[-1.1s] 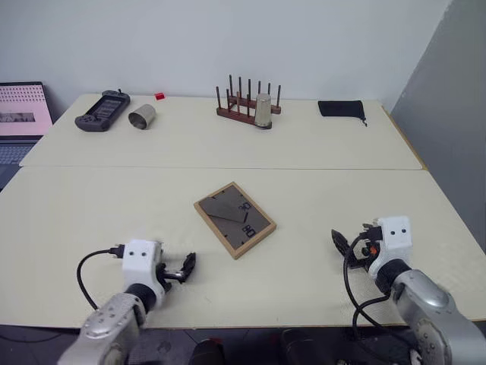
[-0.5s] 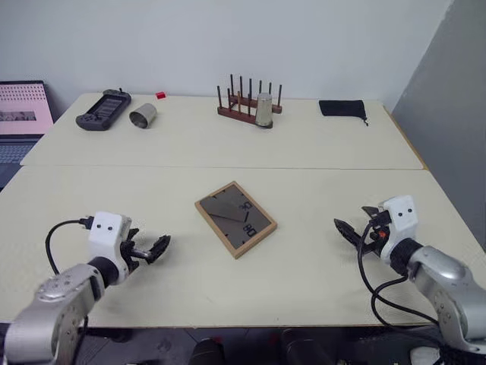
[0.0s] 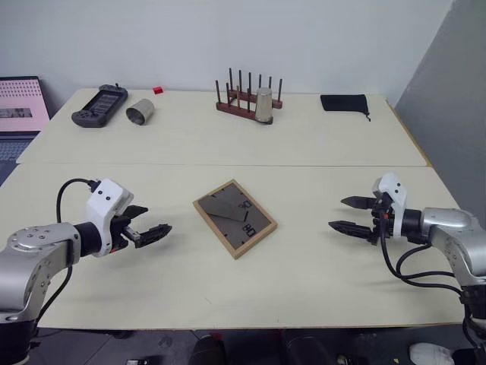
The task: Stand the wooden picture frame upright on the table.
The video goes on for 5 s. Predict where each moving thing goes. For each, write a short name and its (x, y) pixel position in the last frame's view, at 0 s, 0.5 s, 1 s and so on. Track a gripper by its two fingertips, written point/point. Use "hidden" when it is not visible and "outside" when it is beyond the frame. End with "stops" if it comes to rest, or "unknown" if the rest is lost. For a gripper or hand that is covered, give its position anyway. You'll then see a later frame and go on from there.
wooden picture frame: (235, 219) (235, 219) (238, 219) (241, 220) (247, 221) (262, 224) (262, 224) (260, 224) (249, 222) (242, 216) (240, 206)
left gripper: (172, 227)/(148, 209) (181, 216)/(169, 204) (195, 214)/(190, 208) (206, 219)/(204, 214) (218, 225)/(217, 221) (234, 236)/(231, 232) (215, 230)/(211, 230) (232, 230)/(221, 239) (241, 231)/(231, 238) (241, 231)/(233, 236) (241, 224)/(235, 228)
right gripper: (328, 223)/(340, 201) (296, 217)/(302, 203) (281, 215)/(283, 209) (278, 220)/(279, 215) (277, 221)/(278, 219) (283, 211)/(285, 209) (292, 214)/(293, 212) (289, 219)/(290, 217) (280, 222)/(281, 220) (281, 220)/(282, 218) (280, 210)/(283, 202)

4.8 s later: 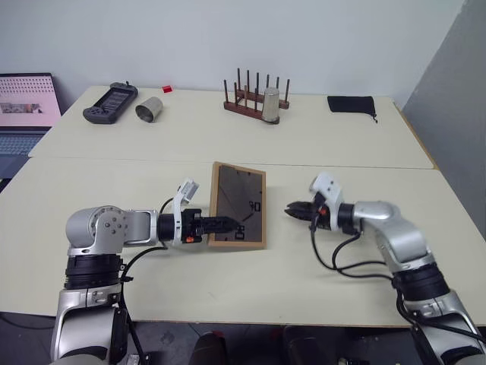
wooden picture frame: (238, 207) (243, 204) (247, 201) (252, 202) (258, 202) (263, 203) (271, 198) (268, 164) (266, 174) (266, 179) (268, 179)
left gripper: (239, 224)/(233, 229) (243, 223)/(237, 227) (247, 222)/(241, 226) (251, 222)/(245, 226) (255, 222)/(250, 226) (260, 222)/(254, 226) (235, 196)/(227, 205) (236, 211)/(214, 200) (229, 215)/(206, 203) (224, 215)/(200, 203) (222, 211)/(199, 198)
right gripper: (284, 211)/(287, 205) (273, 209)/(278, 198) (262, 208)/(269, 190) (271, 205)/(280, 192) (272, 189)/(278, 198) (271, 180)/(276, 200) (285, 182)/(286, 195) (267, 184)/(275, 175) (266, 193)/(274, 185) (278, 207)/(287, 196) (297, 222)/(308, 203)

